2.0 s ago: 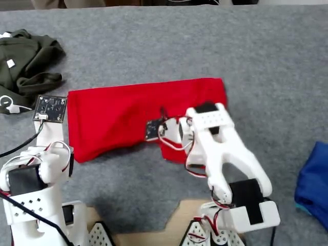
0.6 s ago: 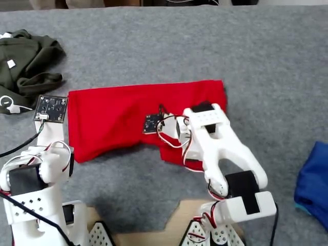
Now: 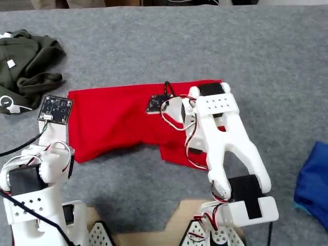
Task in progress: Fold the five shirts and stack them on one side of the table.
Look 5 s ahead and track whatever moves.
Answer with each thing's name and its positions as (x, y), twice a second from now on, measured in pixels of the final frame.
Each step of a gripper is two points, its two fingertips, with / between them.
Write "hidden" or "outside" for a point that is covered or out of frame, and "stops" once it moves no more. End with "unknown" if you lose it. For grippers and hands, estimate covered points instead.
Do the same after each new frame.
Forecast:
red shirt: (150, 123) (150, 123) (150, 123) (150, 125) (150, 127) (150, 126) (150, 126) (150, 126) (150, 126) (151, 128) (152, 130)
left gripper: (63, 174)/(55, 174) (59, 178)/(52, 178) (56, 180)/(49, 180) (56, 180)/(49, 180) (56, 180)/(49, 180) (56, 180)/(49, 180) (56, 180)/(49, 180) (57, 180)/(50, 180) (57, 180)/(49, 180) stops
right gripper: (208, 150)/(220, 141) (210, 175)/(239, 176) (210, 186)/(240, 189) (208, 179)/(220, 175) (208, 178)/(212, 175) (211, 182)/(235, 187) (209, 192)/(248, 200) (206, 194)/(241, 199) (205, 190)/(232, 193) (207, 187)/(220, 186) (207, 181)/(211, 177)

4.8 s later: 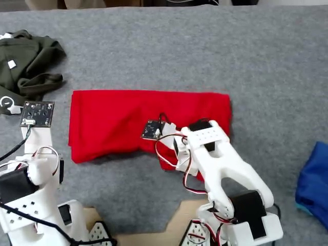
left gripper: (55, 178)/(48, 178) (55, 178)/(48, 178) (55, 178)/(48, 178) (55, 176)/(48, 176) (55, 173)/(48, 173) stops
right gripper: (208, 184)/(212, 181) (206, 175)/(210, 172) (208, 151)/(216, 145) (207, 175)/(240, 183) (199, 186)/(237, 190) (197, 184)/(232, 185) (197, 182)/(221, 178) (198, 180)/(212, 176) (198, 180)/(218, 178) (197, 178)/(214, 173) (195, 175)/(201, 171)

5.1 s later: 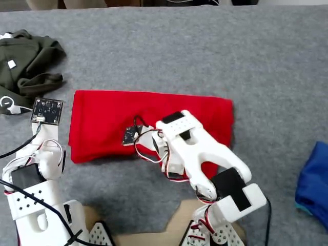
red shirt: (152, 131) (151, 129) (151, 127) (151, 127) (152, 129) (152, 131) (152, 131) (152, 132) (151, 130) (148, 125) (145, 122)
right gripper: (194, 174)/(198, 170) (196, 157)/(200, 154) (198, 140)/(202, 137) (198, 141)/(205, 136) (198, 154)/(208, 147) (195, 168)/(213, 162) (189, 185)/(214, 185) (191, 186)/(203, 182) (193, 166)/(197, 162) (198, 138)/(202, 135) (196, 125)/(202, 122)

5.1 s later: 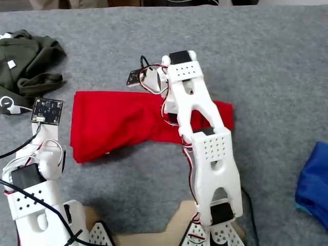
left gripper: (55, 170)/(48, 170) (55, 170)/(48, 170) (55, 170)/(48, 170) (55, 170)/(48, 170) (54, 164)/(46, 165) (53, 153)/(42, 155) (60, 125)/(40, 130) (69, 125)/(51, 129) (75, 125)/(59, 129) (80, 126)/(65, 130) (82, 128)/(69, 131)
right gripper: (196, 125)/(202, 121) (200, 119)/(213, 118) (200, 134)/(212, 136) (194, 133)/(202, 131) (191, 125)/(202, 126) (194, 119)/(207, 124) (215, 126)/(229, 132) (216, 132)/(228, 136) (212, 130)/(224, 135) stops

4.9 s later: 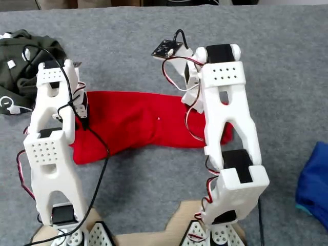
red shirt: (146, 124) (145, 122) (143, 120) (142, 119) (142, 119) (141, 117) stops
left gripper: (84, 128)/(69, 131) (76, 127)/(69, 128) (72, 123)/(68, 123) (71, 120)/(67, 120) (71, 120)/(67, 120) (70, 114)/(66, 114) (72, 106)/(66, 107) (75, 109)/(63, 111) (79, 114)/(60, 118) (79, 117)/(63, 120) (71, 120)/(66, 120)

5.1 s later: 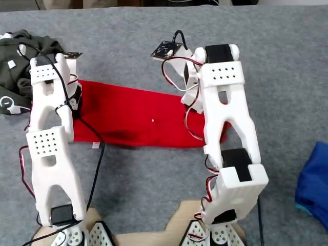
red shirt: (141, 116) (120, 116) (128, 116) (137, 116) (146, 117) (154, 117) (159, 118) (161, 120) (164, 122) stops
left gripper: (71, 120)/(66, 120) (48, 117)/(44, 117) (76, 115)/(72, 115) (105, 113)/(101, 112) (128, 111)/(124, 110) (153, 113)/(149, 111) (169, 118)/(165, 116) (175, 122)/(170, 120) (182, 126)/(175, 123) (183, 127)/(175, 124) (161, 116)/(152, 114)
right gripper: (211, 131)/(222, 135) (215, 131)/(227, 135) (238, 127)/(251, 130) (261, 123)/(274, 124) (262, 125)/(275, 127) (269, 128)/(281, 130) (268, 129)/(280, 131) (268, 129)/(280, 131) (268, 129)/(280, 131) (263, 129)/(276, 131) (240, 126)/(252, 128)

